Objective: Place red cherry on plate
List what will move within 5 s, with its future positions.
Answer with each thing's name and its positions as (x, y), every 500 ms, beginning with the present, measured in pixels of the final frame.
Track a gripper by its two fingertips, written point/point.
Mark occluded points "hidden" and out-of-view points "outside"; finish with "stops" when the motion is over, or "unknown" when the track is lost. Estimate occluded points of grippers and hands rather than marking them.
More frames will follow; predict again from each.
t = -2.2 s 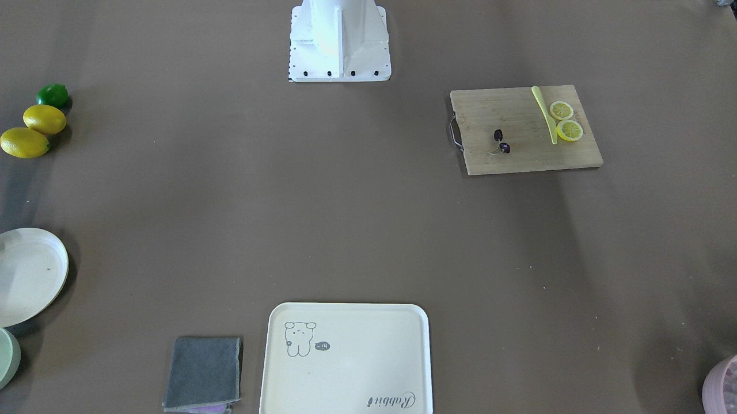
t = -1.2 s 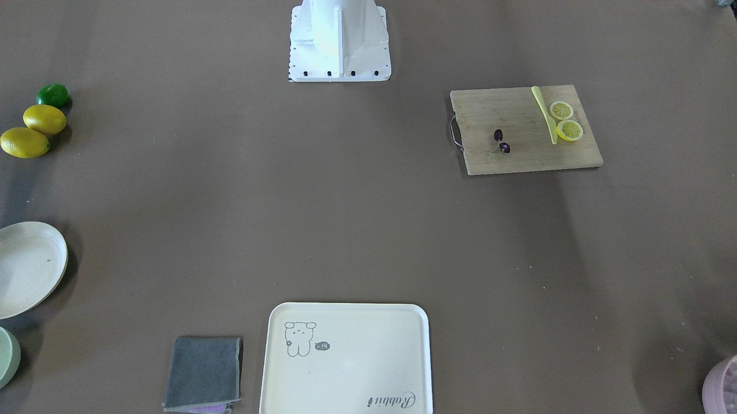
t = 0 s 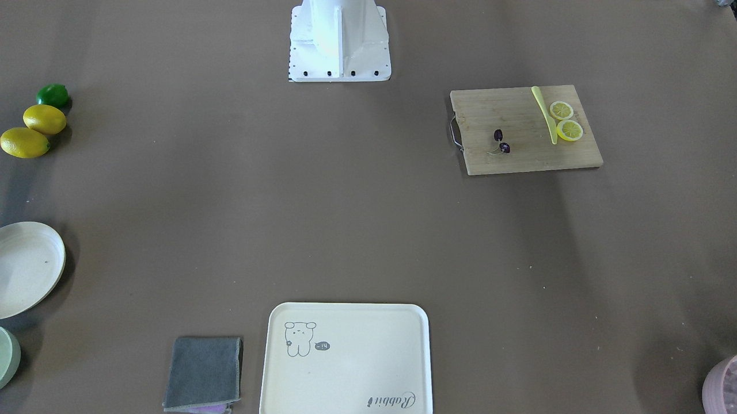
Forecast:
white round plate: (10, 271) (23, 263) (36, 255) (75, 249) (139, 245) (202, 241) (262, 225) (317, 211) (332, 206) (341, 204) (342, 204)
robot's left gripper: outside outside outside outside outside outside (709, 217)/(672, 209) (600, 205)/(566, 196) (535, 187)/(503, 177) (521, 184)/(488, 173) (505, 179)/(471, 171)
robot's right gripper: outside outside outside (8, 242)/(6, 242) (56, 244)/(54, 244) (154, 236)/(152, 236) (241, 221)/(239, 221) (272, 204)/(270, 204) (294, 193)/(292, 193) (304, 200)/(293, 201) (310, 206)/(273, 207)

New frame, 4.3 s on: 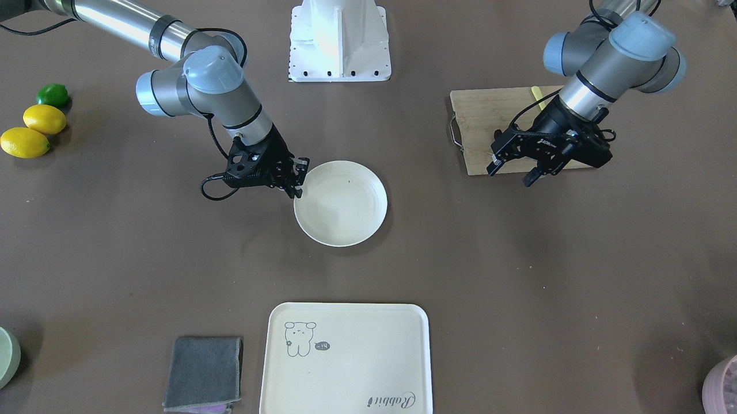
pair of dark red cherries: (501, 143) (501, 143) (501, 143) (501, 143) (501, 143) (501, 144) (502, 146) (502, 148) (502, 159) (446, 182) (401, 190)
robot's left gripper: (524, 184)/(491, 174) (516, 184)/(483, 173) (499, 162)/(462, 158) (510, 143)/(472, 143) (513, 135)/(478, 134) (506, 134)/(478, 133) (506, 136)/(486, 136) (497, 137)/(493, 137) (498, 149)/(494, 149) (437, 172)/(433, 172) (370, 174)/(365, 173)
robot's right gripper: (299, 194)/(294, 194) (313, 204)/(285, 205) (293, 213)/(256, 212) (271, 224)/(233, 223) (265, 229)/(227, 228) (265, 229)/(226, 229) (265, 228)/(227, 228) (264, 229)/(226, 228) (243, 232)/(202, 229) (182, 219)/(134, 217) (131, 208)/(83, 206)

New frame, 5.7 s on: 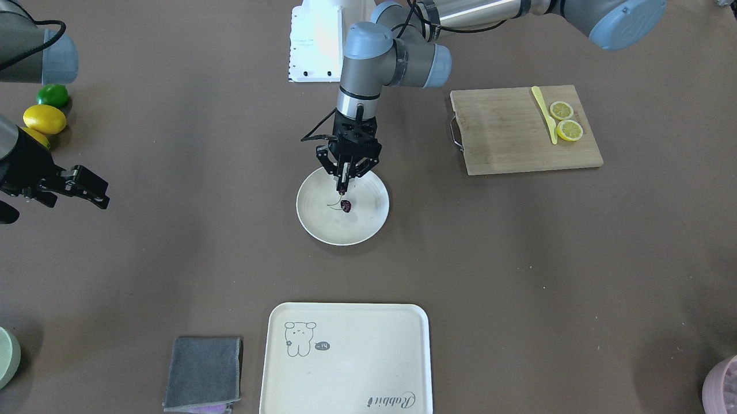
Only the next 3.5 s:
robot's left gripper: (344, 189)/(339, 189) (362, 195)/(337, 191) (458, 221)/(411, 211) (610, 239)/(555, 229) outside/(699, 229) outside outside outside
robot's right gripper: (106, 204)/(57, 202) (88, 200)/(39, 199) (16, 186)/outside outside outside outside stops

